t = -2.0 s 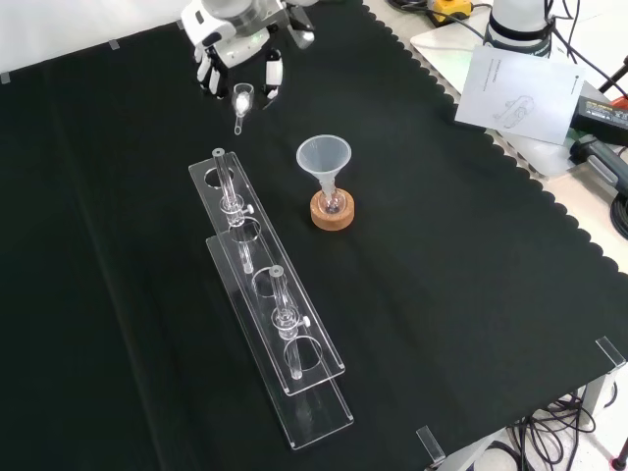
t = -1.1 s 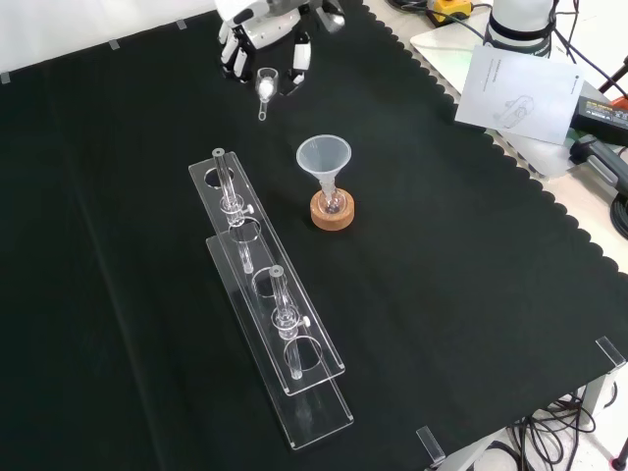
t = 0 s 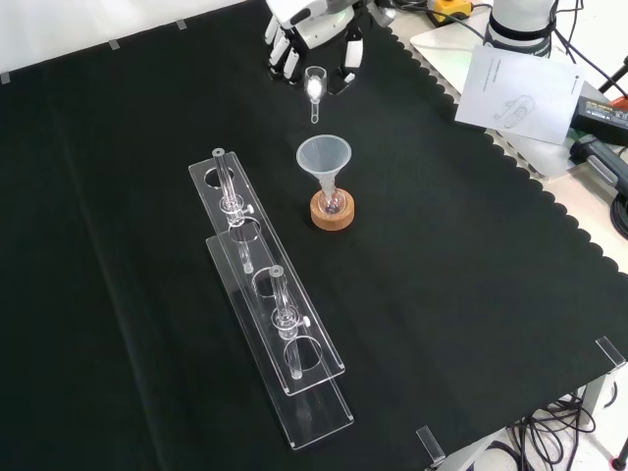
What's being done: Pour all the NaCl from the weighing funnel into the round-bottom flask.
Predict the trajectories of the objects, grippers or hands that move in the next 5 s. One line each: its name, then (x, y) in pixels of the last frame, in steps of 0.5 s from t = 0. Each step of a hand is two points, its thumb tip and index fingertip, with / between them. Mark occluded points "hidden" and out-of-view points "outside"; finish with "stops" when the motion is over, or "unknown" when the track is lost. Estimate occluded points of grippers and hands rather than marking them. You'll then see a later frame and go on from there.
glass weighing funnel: (315, 88) (318, 98) (318, 102) (318, 105) stops
five-fingered robot hand: (336, 91)/(295, 81) (339, 100)/(299, 92) (339, 103)/(299, 96) (339, 105)/(299, 100) stops

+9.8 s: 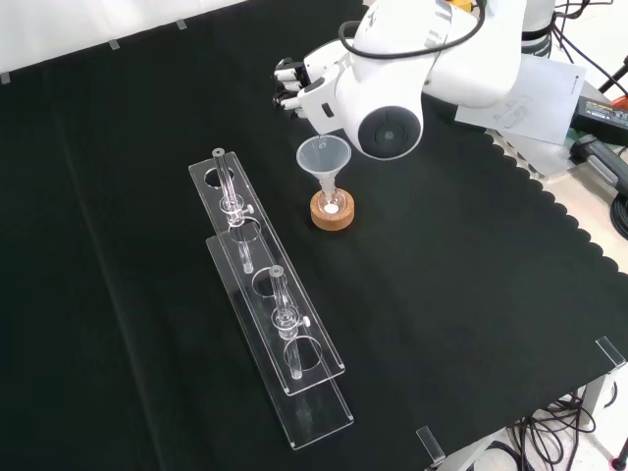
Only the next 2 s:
glass weighing funnel: (319, 114) (318, 109) (316, 106) (311, 99) (306, 93)
five-fingered robot hand: (339, 106)/(300, 111) (339, 103)/(299, 106) (337, 101)/(296, 101) (332, 96)/(291, 94) (328, 91)/(287, 86)

